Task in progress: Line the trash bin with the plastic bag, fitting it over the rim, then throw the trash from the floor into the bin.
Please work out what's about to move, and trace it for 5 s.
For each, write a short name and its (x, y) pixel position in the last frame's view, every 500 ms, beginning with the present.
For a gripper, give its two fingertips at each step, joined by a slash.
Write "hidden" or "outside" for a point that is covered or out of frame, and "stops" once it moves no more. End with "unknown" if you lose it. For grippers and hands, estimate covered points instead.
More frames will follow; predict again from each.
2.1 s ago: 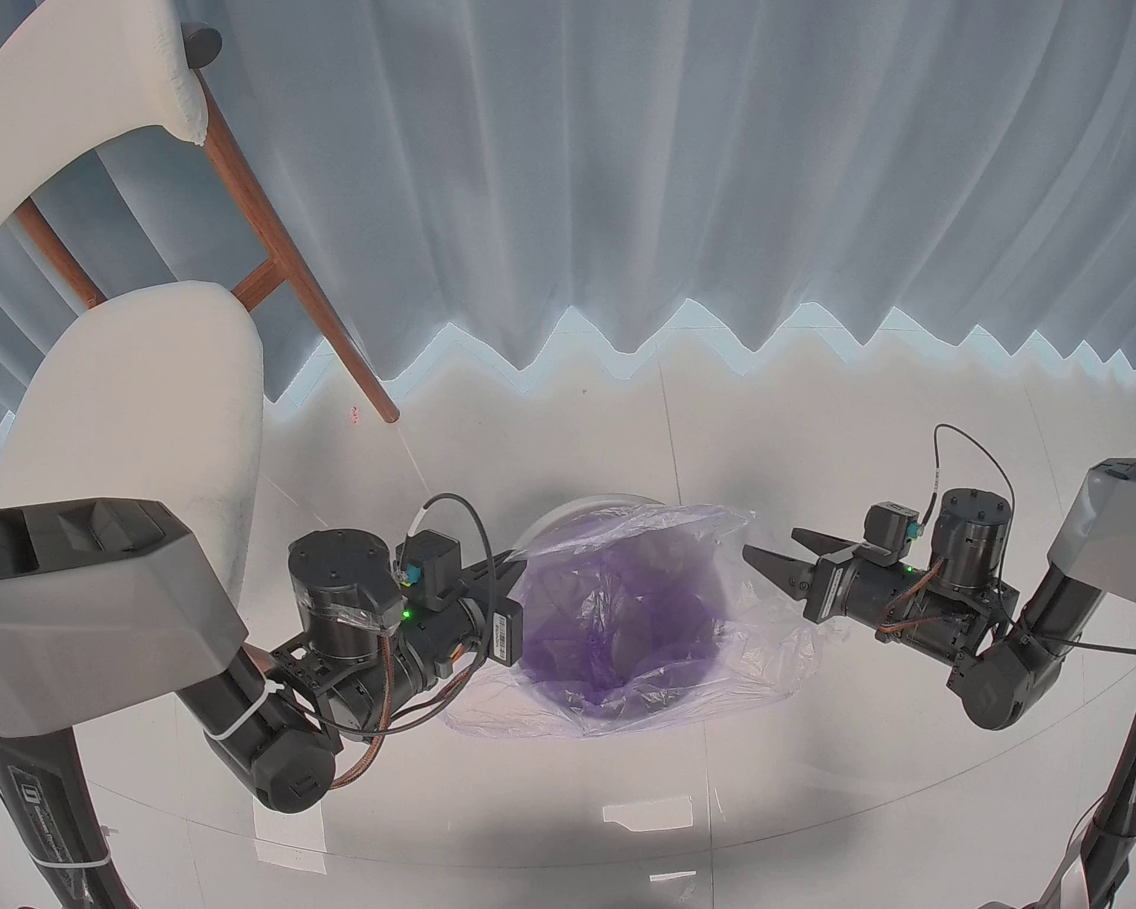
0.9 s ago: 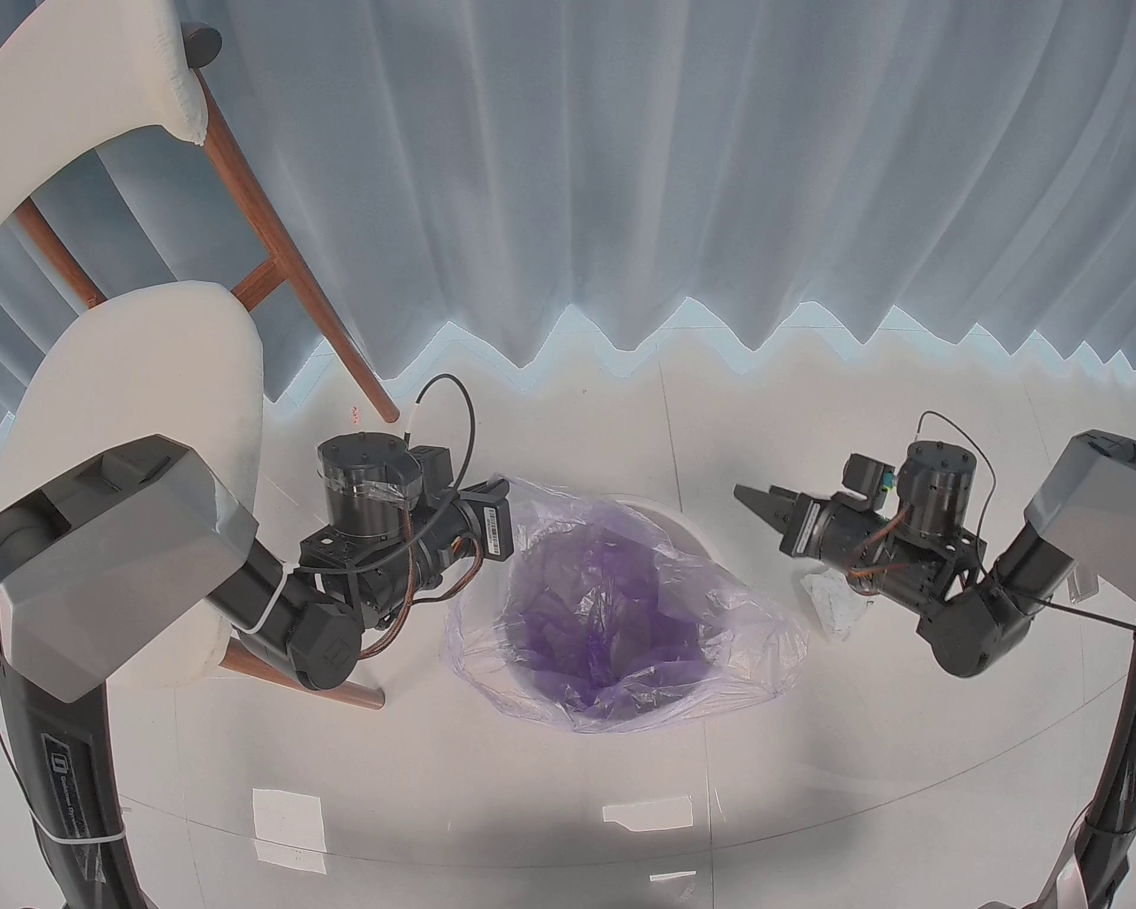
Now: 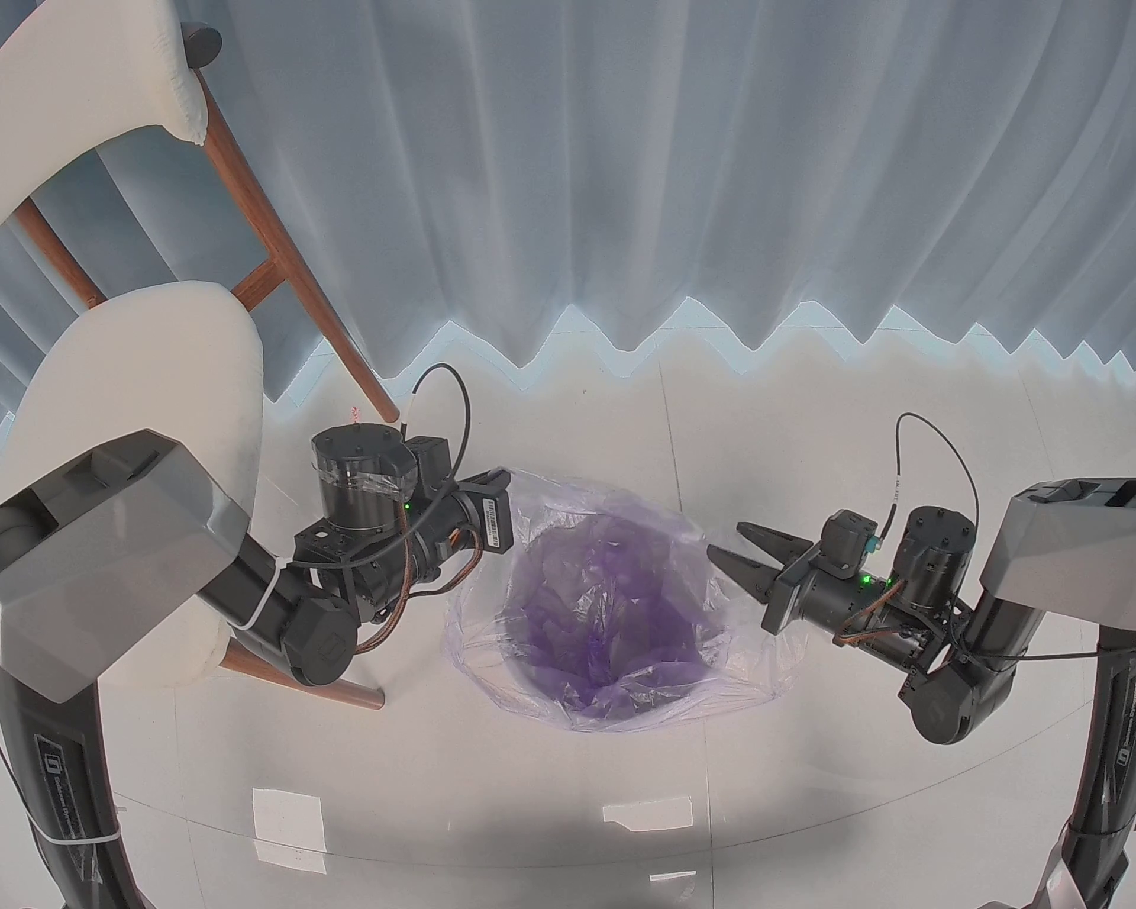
purple plastic bag: (614, 605) (612, 589) (611, 582) (611, 591) (611, 599) (610, 607) stops
white cushioned wooden chair: (156, 355) (156, 355) (156, 355) (156, 355) (156, 355) (156, 355) (156, 355) (153, 357) (149, 378) (157, 402) (160, 412)
robot's left gripper: (502, 477)/(506, 477) (497, 478)/(500, 478) (499, 477)/(502, 474) (491, 455)/(492, 452) (524, 493)/(525, 490) (514, 522)/(516, 519) (489, 542)/(490, 538) (458, 571)/(487, 503) (453, 626)/(503, 574) (460, 660)/(515, 615) (476, 648)/(484, 641)
robot's right gripper: (714, 554)/(742, 535) (716, 483)/(719, 483) (715, 472)/(718, 473) (723, 485)/(725, 488) (729, 491)/(731, 494) (723, 516)/(725, 519) (726, 528)/(727, 531) (743, 501)/(763, 561) (760, 552)/(789, 595) (745, 573)/(778, 609) (755, 609)/(757, 611)

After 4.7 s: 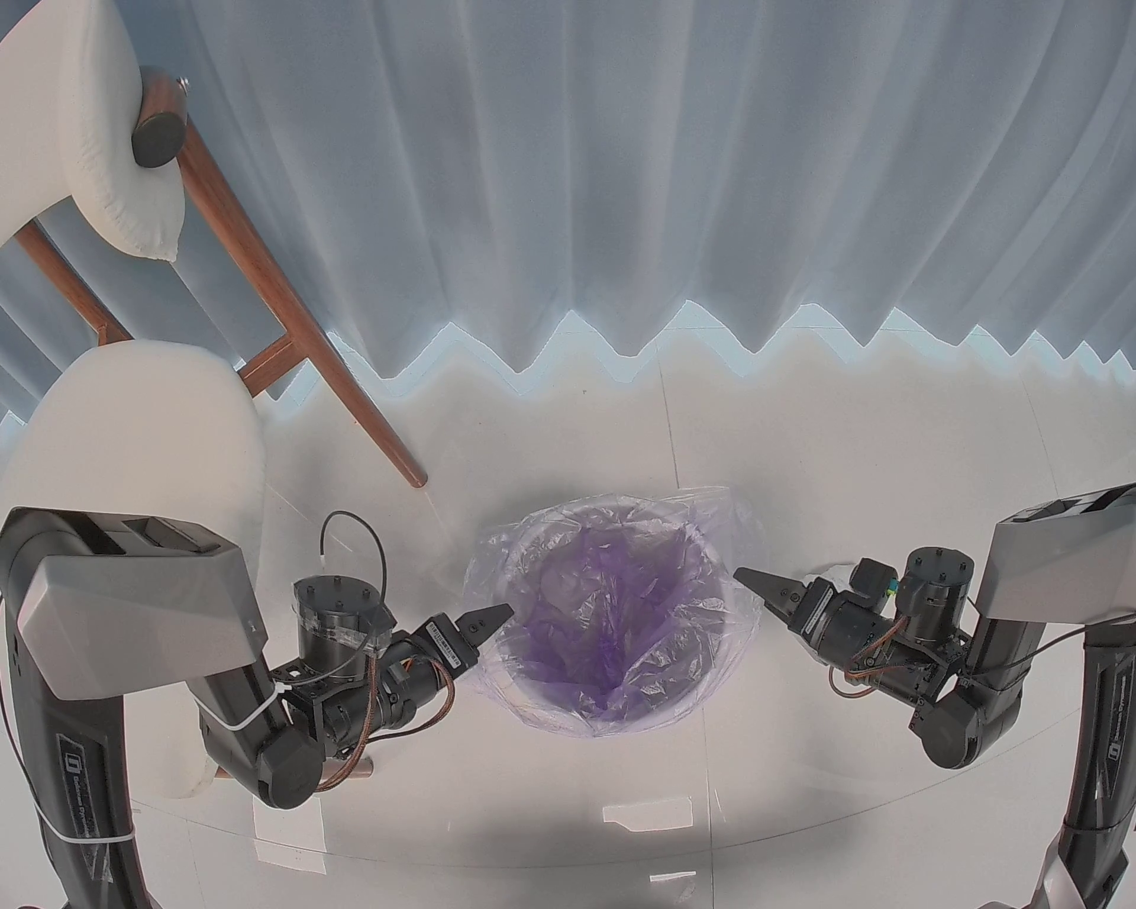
purple plastic bag: (614, 611) (615, 614) (615, 617) (616, 620) (620, 616) (618, 616) (617, 616) (617, 616) (616, 616) (615, 589) (614, 559)
white round trash bin: (614, 607) (615, 613) (615, 618) (616, 623) (622, 609) (619, 611) (619, 611) (619, 611) (619, 611) (618, 584) (617, 553)
white cushioned wooden chair: (160, 412) (160, 412) (160, 412) (160, 412) (160, 412) (160, 412) (151, 406) (136, 395) (121, 385) (131, 366) (139, 346)
robot's left gripper: (454, 658)/(509, 614) (476, 663)/(479, 661) (475, 676)/(478, 675) (462, 695)/(495, 673) (430, 688)/(492, 649) (413, 703)/(477, 669) (381, 577)/(439, 533) (286, 467)/(349, 425) (280, 455)/(343, 414) (389, 614)/(463, 593) (392, 693)/(468, 679)
robot's right gripper: (741, 579)/(769, 608) (758, 623)/(760, 625) (752, 629)/(754, 630) (737, 636)/(760, 652) (790, 664)/(831, 696) (789, 690)/(835, 715) (792, 690)/(839, 715) (804, 680)/(851, 706) (809, 675)/(855, 701) (814, 672)/(861, 699) (787, 653)/(835, 681)

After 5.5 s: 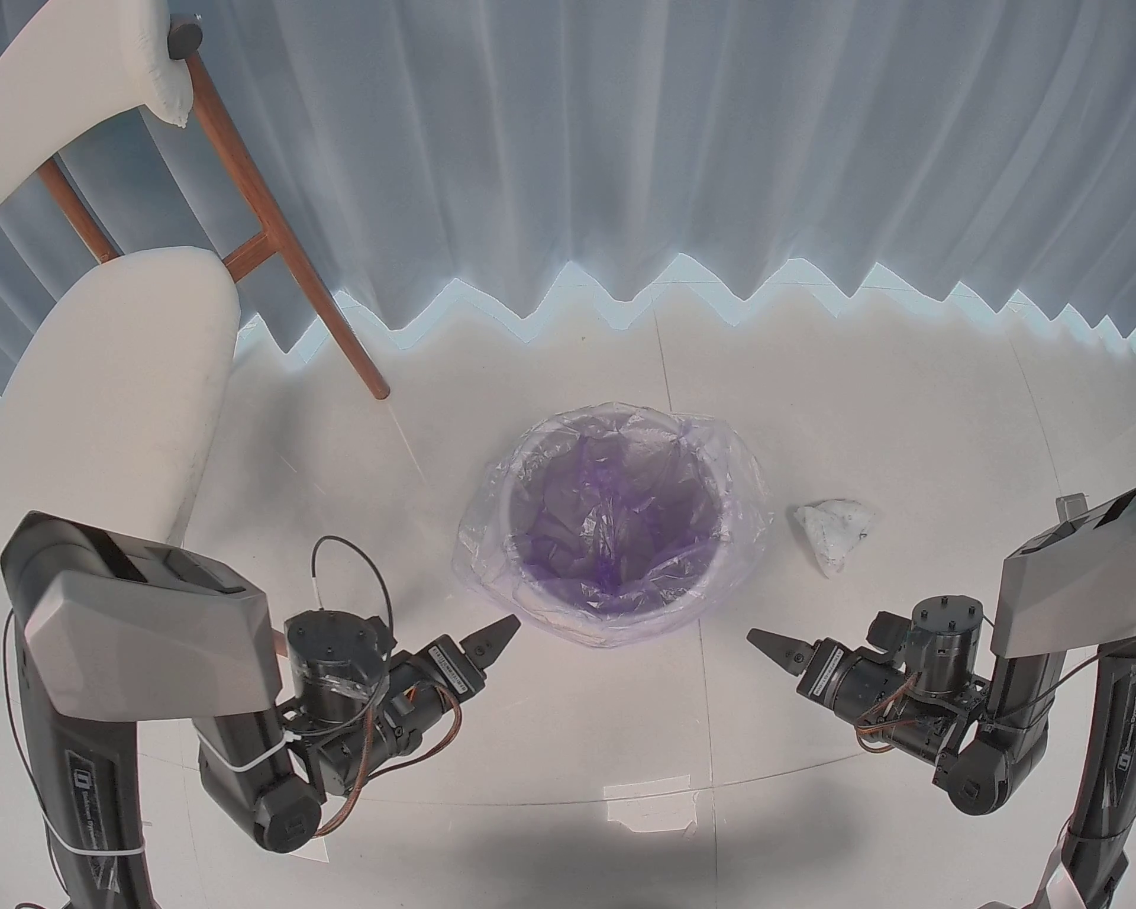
robot's left gripper: (454, 664)/(514, 625) (469, 641)/(518, 596) (488, 623)/(515, 597) (489, 632)/(492, 631) (488, 651)/(491, 650) (496, 640)/(499, 638) (497, 636)/(500, 634) (494, 640)/(497, 639) (478, 648)/(506, 637) (405, 683)/(476, 660) (250, 597)/(308, 564)
robot's right gripper: (755, 640)/(805, 668) (770, 621)/(818, 654) (780, 616)/(829, 650) (782, 619)/(831, 653) (752, 612)/(804, 643) (718, 574)/(766, 605) (730, 583)/(733, 585) (725, 604)/(728, 606) (722, 600)/(725, 602) (708, 593)/(741, 613) (733, 598)/(784, 629)

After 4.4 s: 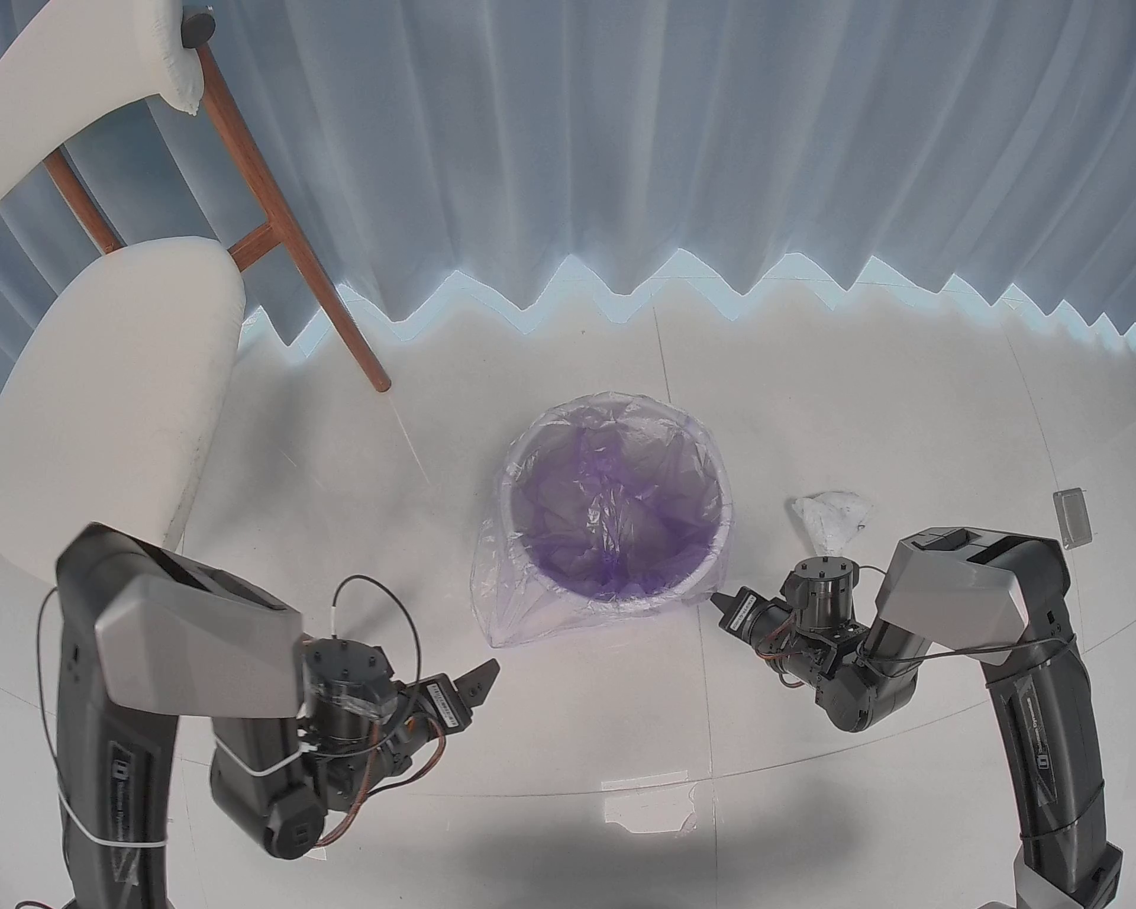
purple plastic bag: (603, 515) (603, 516) (602, 517) (602, 525) (603, 556) (605, 585) stops
white round trash bin: (616, 506) (616, 506) (616, 506) (616, 514) (617, 546) (619, 575) stops
white cushioned wooden chair: (147, 314) (147, 314) (147, 314) (145, 319) (140, 338) (137, 356) stops
robot's left gripper: (424, 687)/(494, 665) (281, 612)/(344, 582) (161, 577)/(209, 543) (147, 640)/(203, 626) (145, 587)/(203, 575) (248, 645)/(316, 645) (356, 629)/(418, 603) (441, 595)/(488, 556) (452, 577)/(489, 534) (482, 559)/(492, 548) (475, 561)/(477, 559)
robot's right gripper: (717, 599)/(730, 607) (721, 592)/(771, 623) (789, 588)/(839, 620) (817, 545)/(862, 574) (795, 528)/(839, 555) (803, 559)/(847, 585) (826, 520)/(870, 546) (829, 513)/(878, 539) (817, 520)/(867, 542) (819, 524)/(870, 547) (819, 541)/(871, 562)

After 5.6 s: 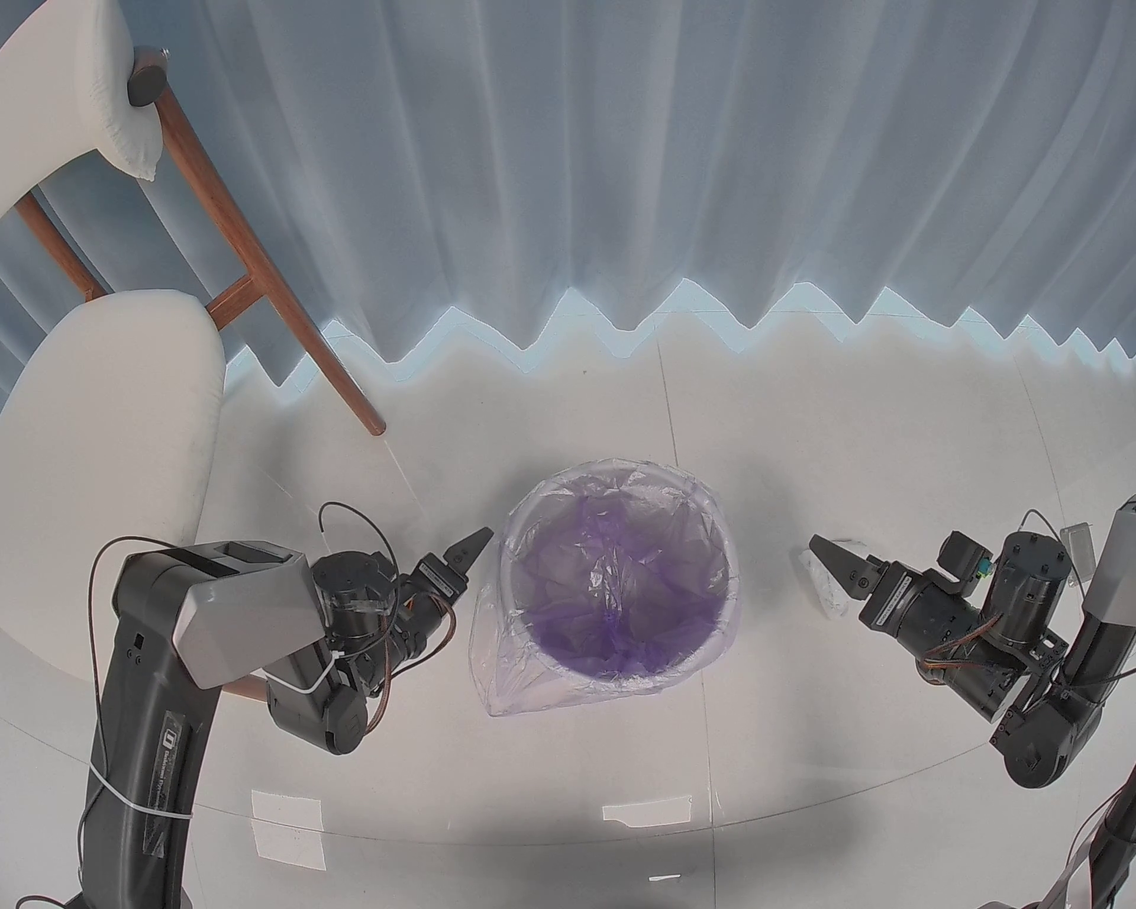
purple plastic bag: (605, 586) (616, 589) (615, 588) (618, 588) (619, 589) (619, 589) (619, 589) (619, 589) (622, 596) (623, 609) (608, 610)
white round trash bin: (619, 577) (629, 580) (627, 578) (627, 577) (628, 577) (628, 577) (628, 577) (628, 577) (633, 586) (636, 603) (622, 607)
robot's left gripper: (456, 581)/(489, 535) (502, 575)/(530, 530) (505, 559)/(506, 556) (500, 577)/(501, 575) (470, 578)/(503, 534) (460, 600)/(513, 560) (464, 674)/(546, 651) (482, 630)/(572, 611) (493, 639)/(574, 625) (523, 597)/(534, 596) (519, 571)/(530, 573)
robot's right gripper: (817, 546)/(869, 567) (817, 545)/(870, 566) (816, 548)/(869, 569) (816, 550)/(870, 572) (821, 553)/(874, 575) (835, 562)/(885, 591) (831, 576)/(879, 607) (854, 573)/(896, 615) (863, 566)/(904, 610) stops

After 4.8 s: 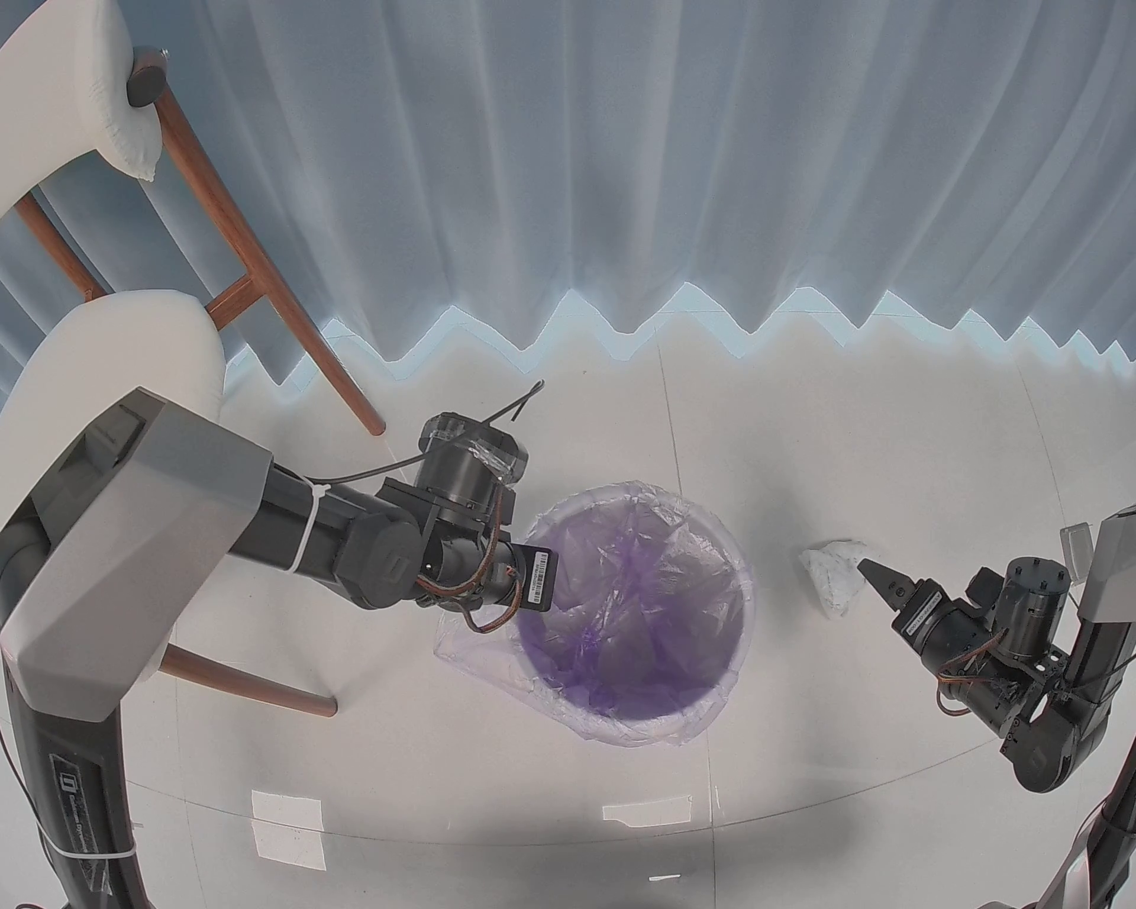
purple plastic bag: (618, 614) (595, 605) (582, 602) (582, 602) (582, 602) (582, 602) stops
white round trash bin: (632, 611) (608, 603) (591, 598) stops
robot's left gripper: (526, 577)/(537, 579) (498, 567)/(536, 572) (464, 545)/(554, 556) (388, 495)/(489, 485) (322, 444)/(417, 416) (303, 451)/(396, 423) (298, 462)/(390, 436) (294, 467)/(386, 441) (275, 456)/(366, 433) (260, 462)/(350, 439) (255, 497)/(320, 436)
robot's right gripper: (864, 571)/(905, 616) (866, 569)/(906, 614) (855, 588)/(897, 630) (783, 615)/(819, 642) (745, 581)/(773, 605) (704, 574)/(729, 600) (701, 588)/(705, 593) (714, 593)/(716, 594) (723, 607)/(726, 608) (717, 595)/(758, 611) (772, 614)/(812, 651)

